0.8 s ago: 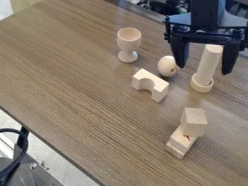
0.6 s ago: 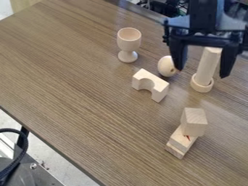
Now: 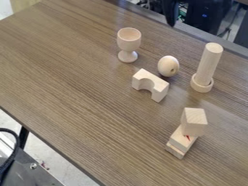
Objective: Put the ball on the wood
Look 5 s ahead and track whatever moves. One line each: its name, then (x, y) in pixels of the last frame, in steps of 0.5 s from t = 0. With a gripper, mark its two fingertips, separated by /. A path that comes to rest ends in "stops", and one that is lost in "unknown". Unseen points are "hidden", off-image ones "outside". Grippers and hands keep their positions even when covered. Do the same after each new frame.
wooden ball: (168, 66) (168, 66) (168, 66) (161, 64) (164, 66) (171, 39) (162, 14) (147, 8) (135, 11) (131, 17) (129, 24)
black gripper: (172, 26)/(212, 33) (157, 40)/(190, 46) (148, 56)/(176, 62) (151, 60)/(177, 67) (153, 63)/(177, 70) (160, 36)/(184, 41) (150, 10)/(176, 15) (134, 4)/(160, 8) (122, 9)/(148, 11) (119, 15)/(145, 18) (117, 22)/(141, 25)

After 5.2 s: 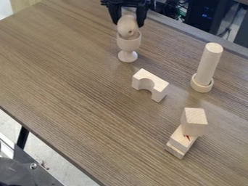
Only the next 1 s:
wooden ball: (128, 26) (129, 31) (129, 33)
black gripper: (116, 24)/(140, 27) (116, 24)/(141, 27) (111, 24)/(138, 28)

